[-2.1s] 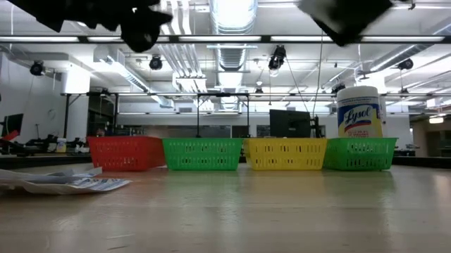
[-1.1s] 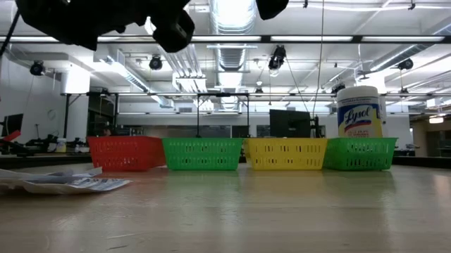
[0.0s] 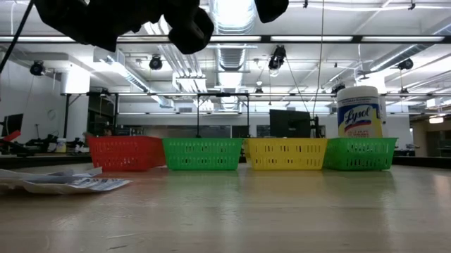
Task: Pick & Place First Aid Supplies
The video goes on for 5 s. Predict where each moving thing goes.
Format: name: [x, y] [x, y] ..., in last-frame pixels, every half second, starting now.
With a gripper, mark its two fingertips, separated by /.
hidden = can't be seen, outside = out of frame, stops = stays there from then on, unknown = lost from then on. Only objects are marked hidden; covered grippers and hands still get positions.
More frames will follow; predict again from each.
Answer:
white gauze roll: hidden hidden hidden hidden [230, 25] [168, 99] [137, 131] hidden hidden hidden hidden
robot's left gripper: outside outside outside outside [239, 4]/[239, 4] [180, 88]/[180, 88] [148, 120]/[148, 120] [150, 144]/[150, 144] [149, 144]/[152, 145] [147, 119]/[155, 118] [151, 83]/[156, 78]
robot's right gripper: outside outside outside outside [255, 52]/[252, 59] [301, 51]/[292, 61] [305, 49]/[298, 57] [307, 48]/[298, 59] [306, 49]/[299, 58] [331, 55]/[319, 66] [438, 110]/[422, 117]

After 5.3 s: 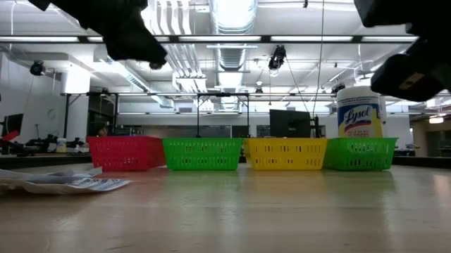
white gauze roll: hidden hidden hidden hidden hidden hidden hidden hidden [427, 187] [303, 94] [251, 49]
robot's left gripper: [163, 57]/[165, 51] [162, 43]/[161, 35] [159, 57]/[159, 49] [163, 49]/[162, 42] [163, 49]/[162, 42] [163, 48]/[162, 42] [163, 48]/[162, 41] [163, 48]/[162, 41] [161, 44]/[157, 35] [161, 30]/[156, 16] [186, 19]/[180, 3]
robot's right gripper: outside outside outside outside outside outside outside outside outside [314, 104]/[314, 104] [264, 51]/[264, 51]

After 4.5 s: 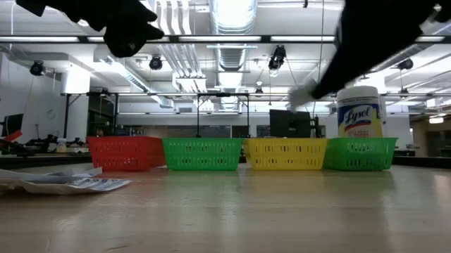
white gauze roll: [303, 94] [251, 49] [245, 55] [240, 61] [233, 64] [236, 67] [235, 76] [223, 82] [210, 75] [211, 74] [206, 86]
robot's left gripper: [161, 30]/[156, 16] [186, 19]/[180, 3] [217, 35]/[213, 19] [226, 33]/[225, 17] [227, 48]/[227, 33] [224, 65]/[226, 53] [227, 58]/[229, 48] [223, 67]/[225, 57] [220, 74]/[221, 64] [216, 76]/[216, 76] [207, 89]/[207, 89]
robot's right gripper: [314, 104]/[314, 104] [264, 51]/[264, 51] [257, 61]/[257, 61] [254, 63]/[255, 63] [248, 63]/[248, 63] [249, 65]/[249, 65] [250, 67]/[250, 67] [244, 91]/[244, 91] [227, 68]/[227, 68] stops

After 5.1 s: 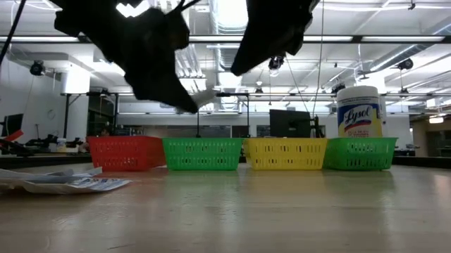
white gauze roll: [199, 100] [158, 111] hidden hidden hidden hidden hidden hidden hidden hidden hidden
robot's left gripper: [198, 102]/[198, 102] [155, 111]/[155, 111] [142, 132]/[142, 132] [140, 141]/[140, 141] [140, 146]/[140, 146] [136, 142]/[145, 143] [134, 115]/[143, 114] [137, 91]/[142, 91] [128, 82]/[131, 81] [105, 85]/[98, 76] [94, 102]/[89, 86]
robot's right gripper: [233, 73]/[233, 73] [290, 106]/[290, 106] [313, 129]/[313, 129] [314, 128]/[314, 128] [313, 128]/[313, 128] [313, 128]/[313, 128] [317, 129]/[317, 129] [388, 140]/[388, 140] [413, 137]/[412, 137] [411, 137]/[411, 137] [409, 138]/[409, 138]

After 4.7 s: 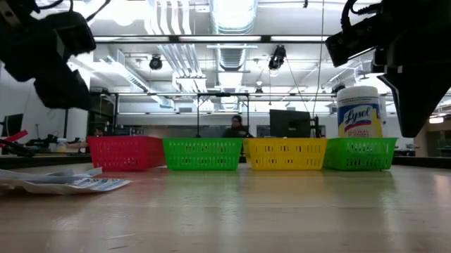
robot's left gripper: [94, 95]/[87, 82] [97, 95]/[93, 78] [89, 107]/[87, 96] [72, 118]/[72, 110] [67, 121]/[68, 114] [61, 122]/[61, 115] [61, 122]/[61, 115] [61, 122]/[61, 115] [61, 122]/[60, 115] [64, 122]/[63, 115] [65, 145]/[66, 141]
robot's right gripper: [411, 137]/[411, 137] [398, 136]/[398, 136] [367, 117]/[367, 117] [355, 49]/[355, 49] outside outside outside outside outside outside outside

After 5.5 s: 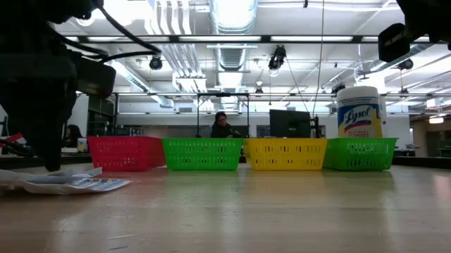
small white bandage packet: [46, 176] [51, 175] [51, 175] [51, 175] [52, 174] [52, 171] [59, 170] [62, 169] [60, 169] stops
robot's left gripper: [61, 160]/[62, 158] [61, 164]/[61, 162] [70, 160]/[72, 157] [65, 165]/[67, 163] [66, 170]/[69, 168] [64, 173]/[67, 172] [69, 170]/[73, 172] [71, 169]/[75, 171] [73, 170]/[73, 170] [75, 165]/[75, 165] [79, 155]/[79, 155]

